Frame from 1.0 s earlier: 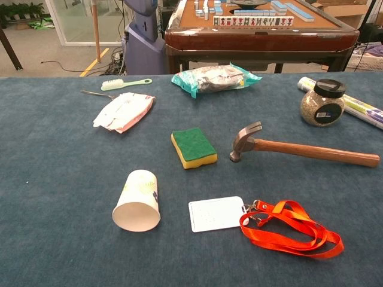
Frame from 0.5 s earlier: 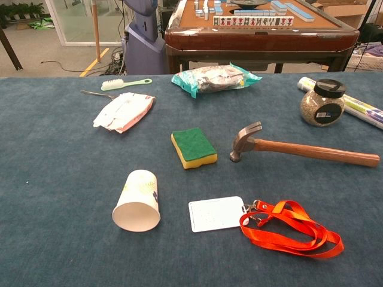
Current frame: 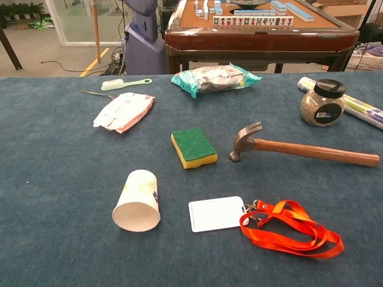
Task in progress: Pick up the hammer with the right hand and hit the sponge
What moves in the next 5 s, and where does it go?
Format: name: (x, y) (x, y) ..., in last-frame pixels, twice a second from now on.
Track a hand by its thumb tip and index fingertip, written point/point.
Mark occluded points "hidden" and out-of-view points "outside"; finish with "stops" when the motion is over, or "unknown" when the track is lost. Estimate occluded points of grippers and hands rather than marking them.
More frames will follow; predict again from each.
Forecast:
claw hammer with wooden handle: (303, 149) (303, 149) (303, 149) (303, 149) (303, 149) (303, 149) (303, 149) (302, 149) (303, 140) (304, 132) (300, 124)
right five-fingered robot hand: outside (357, 129)/(333, 99) (306, 140)/(290, 119) (288, 151)/(274, 132) (280, 155)/(269, 140) (277, 152)/(269, 142) (278, 151)/(270, 142) (278, 150)/(269, 142) (278, 144)/(268, 136) (279, 138)/(269, 130) (276, 130)/(265, 123)

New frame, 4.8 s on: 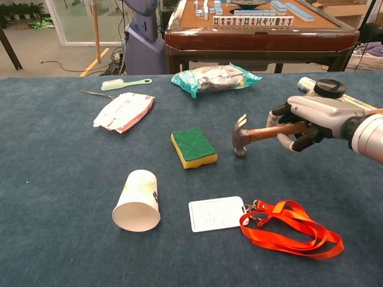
claw hammer with wooden handle: (304, 128) (293, 117) (274, 111) (261, 118) (261, 103) (264, 81) (265, 98) (273, 107) (304, 93) (311, 121) (305, 158)
right five-fingered robot hand: (279, 135)/(269, 128) (270, 123)/(259, 115) (251, 114)/(241, 105) (236, 122)/(227, 113) (237, 106)/(228, 96) (242, 82)/(233, 71) (241, 101)/(232, 91) (248, 110)/(238, 101) (282, 95)/(272, 84) (285, 126)/(276, 115) (305, 118)/(295, 91)

